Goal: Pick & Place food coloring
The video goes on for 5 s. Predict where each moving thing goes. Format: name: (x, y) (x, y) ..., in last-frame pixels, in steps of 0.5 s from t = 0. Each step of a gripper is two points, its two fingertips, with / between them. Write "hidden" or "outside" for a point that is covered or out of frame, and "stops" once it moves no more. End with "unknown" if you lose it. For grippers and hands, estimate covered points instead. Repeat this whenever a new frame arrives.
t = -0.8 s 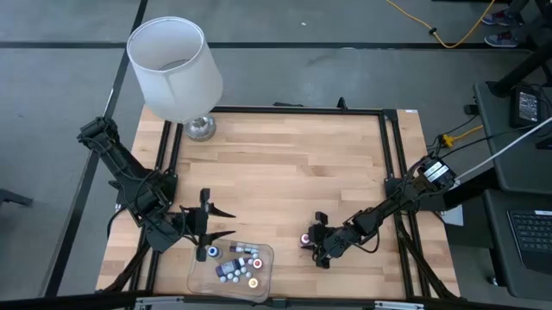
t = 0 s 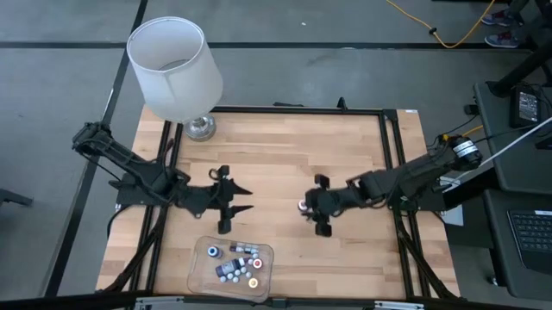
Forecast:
pink-capped food coloring bottle: (304, 206) (298, 193) (296, 187) (297, 188) (298, 189) (298, 188) (296, 184) (292, 179) (268, 213) (249, 249) (242, 273)
robot's left gripper: (252, 196)/(253, 208) (263, 179)/(264, 193) (293, 174)/(294, 189) (304, 185)/(304, 199) (298, 183)/(299, 197) (300, 183)/(302, 197) (299, 185)/(300, 194) (297, 180)/(298, 188) (271, 204)/(272, 213) (247, 249)/(250, 258) (241, 273)/(243, 282)
robot's right gripper: (303, 215)/(303, 206) (293, 197)/(292, 188) (295, 196)/(294, 187) (298, 198)/(297, 189) (298, 197)/(297, 188) (298, 197)/(297, 188) (298, 198)/(297, 189) (302, 197)/(299, 182) (319, 176)/(317, 160) (319, 171)/(317, 156) (318, 168)/(316, 153)

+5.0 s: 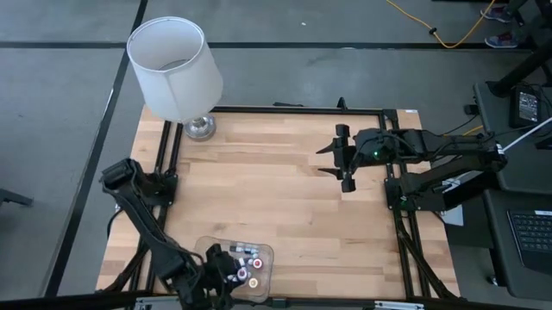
pink-capped food coloring bottle: (242, 273) (245, 276) (240, 281) (234, 285) (230, 288) stops
robot's left gripper: (241, 273)/(243, 282) (245, 277)/(247, 286) (245, 278)/(247, 288) (244, 277)/(245, 291) (235, 224)/(238, 238) (241, 172)/(241, 173) (234, 175)/(234, 175) (219, 166)/(219, 166) (221, 175)/(221, 175) stops
robot's right gripper: (318, 168)/(316, 153) (318, 169)/(316, 154) (318, 170)/(316, 154) (318, 170)/(316, 154) (318, 170)/(317, 154) (338, 133)/(341, 125) (341, 140)/(341, 139) (341, 158)/(341, 157) (352, 172)/(352, 172) (348, 190)/(348, 190) (349, 191)/(348, 188)

